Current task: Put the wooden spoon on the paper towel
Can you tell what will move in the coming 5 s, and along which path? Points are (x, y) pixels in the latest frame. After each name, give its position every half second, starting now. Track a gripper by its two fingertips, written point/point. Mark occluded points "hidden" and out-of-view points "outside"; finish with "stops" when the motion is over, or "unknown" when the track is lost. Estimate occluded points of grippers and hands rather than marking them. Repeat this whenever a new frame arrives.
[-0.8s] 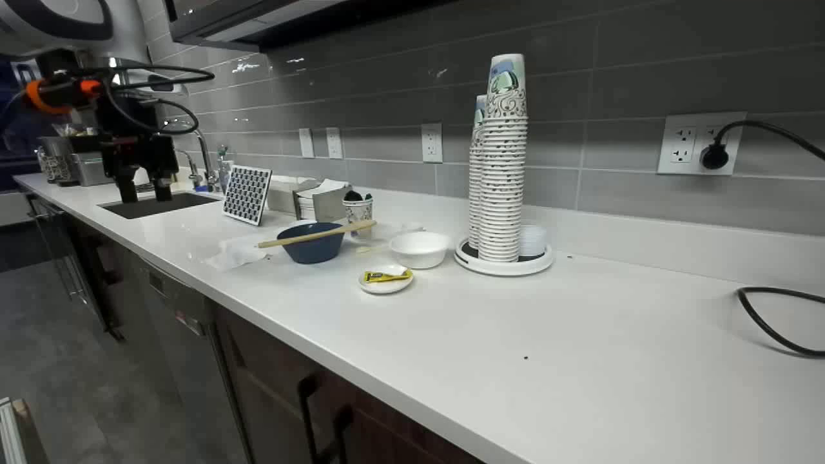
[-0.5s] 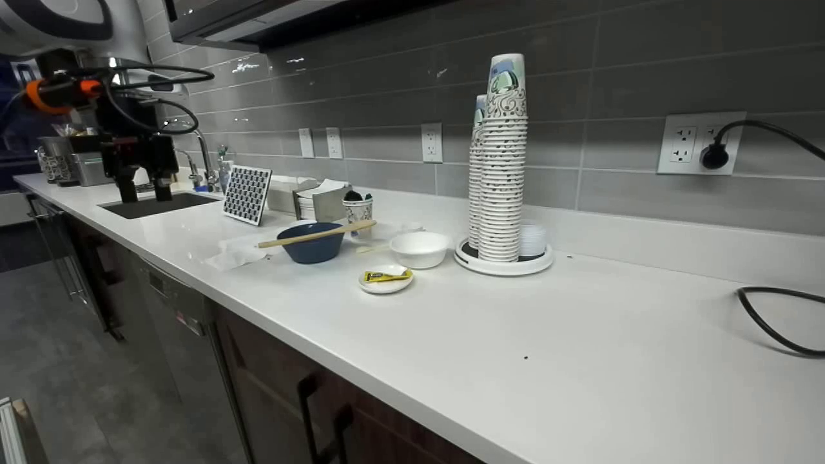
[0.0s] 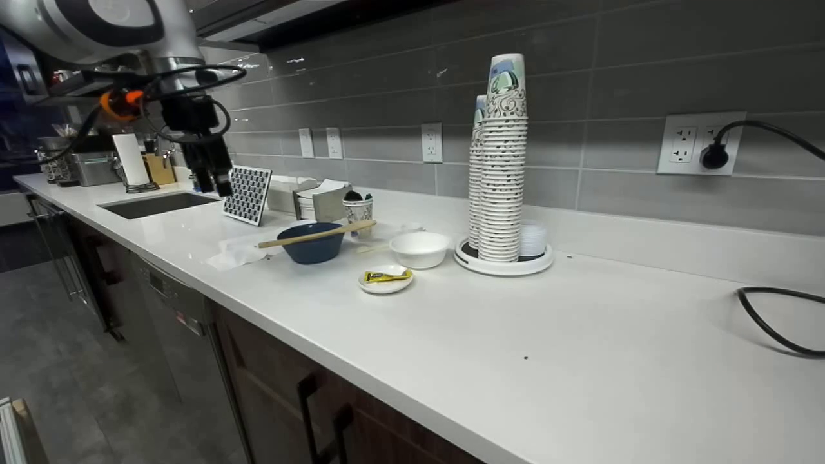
wooden spoon: (322, 233) (322, 233) (322, 233) (322, 233) (322, 233) (322, 233) (322, 233) (298, 221) (270, 210) (247, 215) (239, 220)
gripper: (227, 195)/(210, 192) (275, 217)/(269, 207) (277, 216)/(270, 206) (288, 227)/(282, 216) (302, 232)/(297, 220) (316, 237)/(309, 224) (319, 241)/(314, 233) (309, 231)/(307, 228) (270, 214)/(265, 212) (259, 213)/(252, 211) (240, 226)/(231, 224)

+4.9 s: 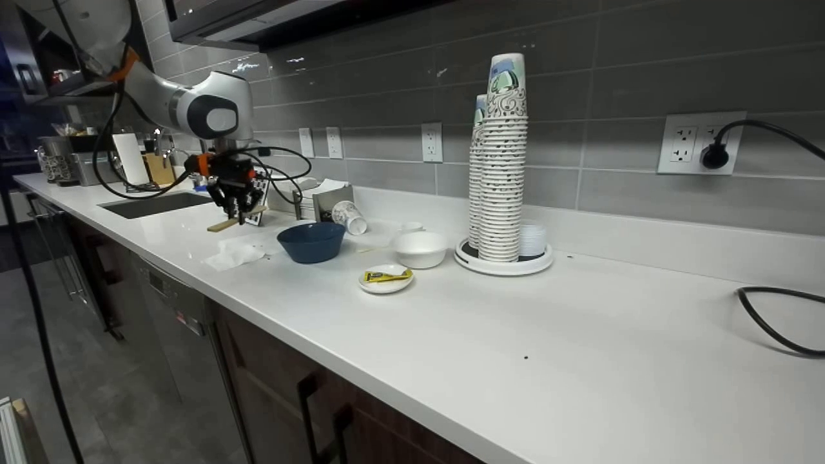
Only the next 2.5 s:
wooden spoon: (239, 219) (245, 224) (251, 230) (255, 235) (256, 241) (258, 246)
gripper: (242, 223)/(234, 222) (229, 234)/(220, 234) (255, 236)/(246, 236) (263, 246)/(244, 245) (263, 231)/(230, 227) (263, 232)/(229, 228)

